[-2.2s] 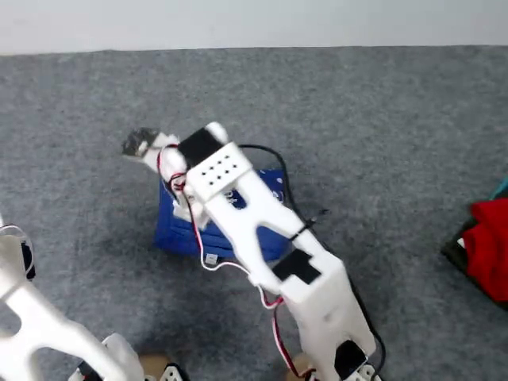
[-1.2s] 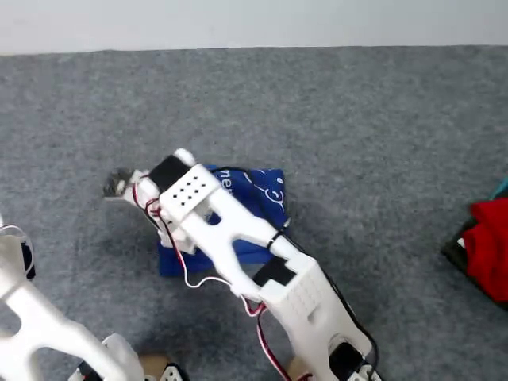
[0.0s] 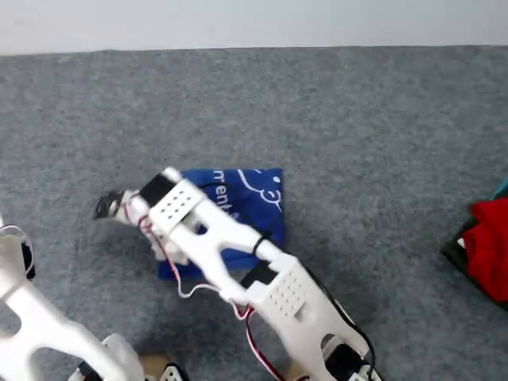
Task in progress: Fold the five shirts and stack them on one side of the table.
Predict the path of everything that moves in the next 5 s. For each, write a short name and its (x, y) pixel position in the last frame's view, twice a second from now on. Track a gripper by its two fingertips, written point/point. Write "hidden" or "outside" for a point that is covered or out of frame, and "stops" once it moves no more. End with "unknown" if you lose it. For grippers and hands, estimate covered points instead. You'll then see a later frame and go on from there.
blue shirt with white print: (221, 221) (220, 222) (220, 223) (220, 224) (227, 224) (230, 225) (230, 225) (230, 225) (230, 225) (230, 224) (227, 219)
left gripper: (30, 277)/(20, 280) (30, 277)/(20, 280) (30, 277)/(20, 280) (64, 247)/(52, 250) (78, 225)/(66, 228) (77, 220)/(65, 224) (62, 221)/(50, 225) (50, 228)/(39, 232) (55, 231)/(44, 235) stops
right gripper: (187, 256)/(196, 249) (217, 219)/(228, 212) (246, 181)/(260, 175) (258, 208)/(273, 201) (279, 237)/(292, 230) (271, 223)/(285, 217) (222, 198)/(236, 189) (193, 195)/(210, 184) (182, 202)/(199, 189) (183, 198)/(194, 188) (187, 187)/(196, 179)

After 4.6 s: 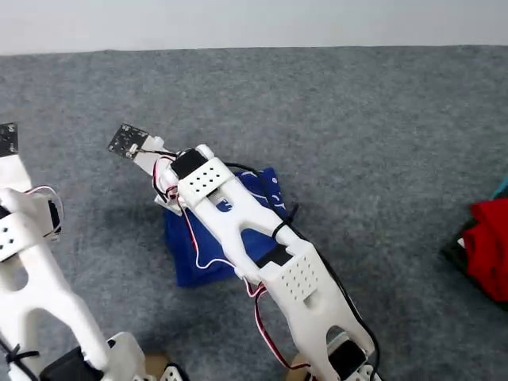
blue shirt with white print: (229, 224) (226, 218) (224, 215) (224, 215) (221, 206) stops
left gripper: (56, 231)/(45, 235) (56, 230)/(45, 234) (56, 230)/(45, 234) (57, 231)/(46, 235) (58, 231)/(47, 234) (90, 222)/(78, 225) (130, 212)/(116, 214) (171, 218)/(156, 215) (164, 226)/(151, 223) (165, 223)/(153, 221) (160, 204)/(146, 203)
right gripper: (183, 197)/(194, 188) (188, 184)/(197, 177) (191, 176)/(198, 171) (190, 176)/(197, 170) (194, 160)/(202, 154) (222, 159)/(234, 153) (257, 163)/(273, 157) (311, 174)/(329, 171) (325, 180)/(344, 178) (327, 181)/(346, 179) (323, 182)/(342, 179)

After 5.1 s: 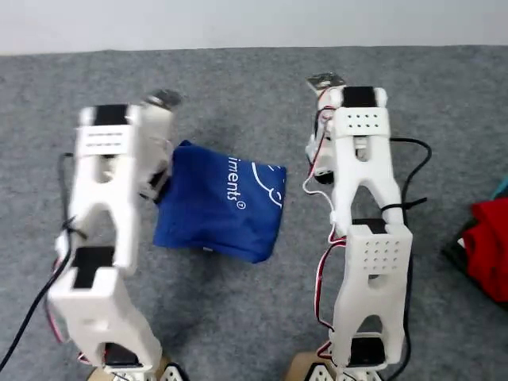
blue shirt with white print: (219, 204) (219, 204) (219, 204) (219, 204) (219, 204) (227, 202) (252, 194) (263, 174) (274, 155) stops
left gripper: (159, 200)/(144, 198) (84, 209)/(69, 210) (66, 215)/(51, 217) (64, 221)/(49, 223) (66, 223)/(50, 225) (71, 231)/(56, 233) stops
right gripper: (321, 182)/(341, 179) (271, 185)/(291, 179) (259, 178)/(283, 174) (238, 193)/(264, 188) (241, 209)/(262, 203) (253, 206)/(265, 202) (286, 192)/(296, 188) (287, 172)/(293, 166) (287, 152)/(291, 143) (267, 155)/(275, 144) (248, 157)/(260, 146)

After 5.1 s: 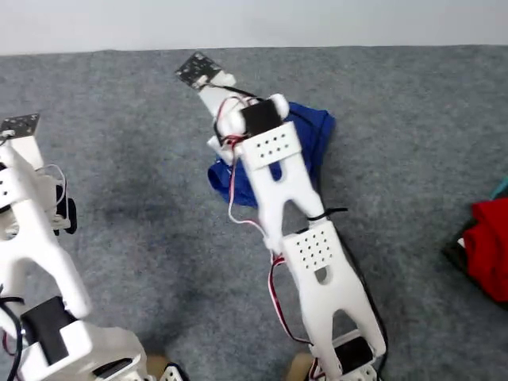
blue shirt with white print: (272, 155) (272, 154) (272, 154) (268, 156) (261, 160) (258, 162) (258, 162) (260, 159) stops
right gripper: (244, 158)/(257, 146) (238, 164)/(250, 153) (232, 170)/(243, 160) (222, 174)/(233, 165) (211, 178)/(222, 168) (220, 170)/(233, 160) (266, 150)/(280, 141) (306, 142)/(318, 135) (302, 140)/(317, 135) (291, 138)/(311, 137) (276, 140)/(300, 143)

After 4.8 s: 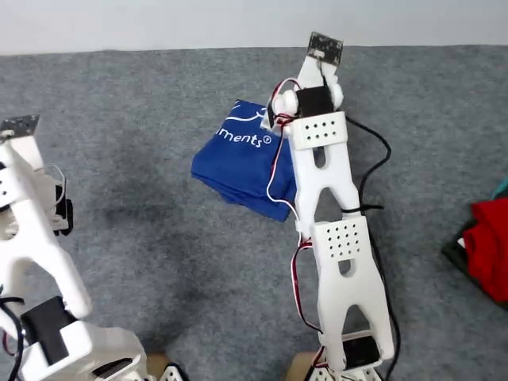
blue shirt with white print: (260, 157) (260, 157) (260, 157) (260, 157) (261, 157) (264, 156) (267, 154) (297, 149) (367, 142) (435, 139) (475, 171)
left gripper: (67, 233)/(56, 235) (66, 232)/(56, 234) (66, 232)/(56, 233) (66, 232)/(56, 233) (66, 232)/(56, 233) (66, 232)/(56, 233) (66, 232)/(56, 233) (66, 232)/(56, 233) (84, 224)/(73, 225) (104, 217)/(92, 217) (104, 217)/(92, 217)
right gripper: (285, 137)/(307, 138) (263, 145)/(290, 151) (254, 157)/(286, 165) (257, 160)/(289, 168) (263, 164)/(291, 171) (274, 166)/(296, 172) (285, 165)/(300, 168) (322, 152)/(332, 154) (393, 135)/(403, 140) (462, 131)/(472, 137) (505, 162)/(506, 169)

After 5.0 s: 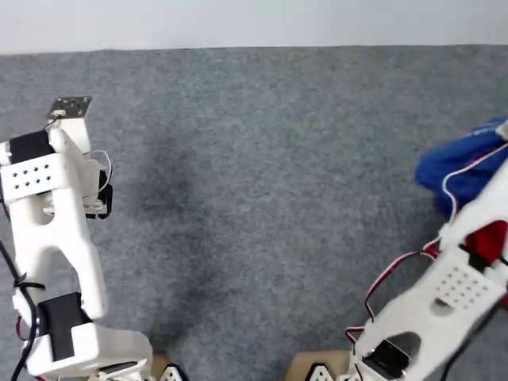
blue shirt with white print: (475, 171) (491, 202) (503, 227) (505, 239) (506, 250) (506, 249) (502, 248) stops
left gripper: (104, 217)/(92, 217) (104, 217)/(92, 217) (104, 217)/(92, 217) (105, 219)/(93, 219) (106, 221)/(94, 221) (106, 221)/(94, 221) (106, 221)/(94, 221) (105, 220)/(93, 220) (105, 220)/(93, 220) (153, 179)/(141, 179) (166, 194)/(155, 192)
right gripper: (505, 162)/(506, 169) outside outside outside outside outside outside outside outside (421, 160)/(437, 165) (383, 196)/(396, 199)

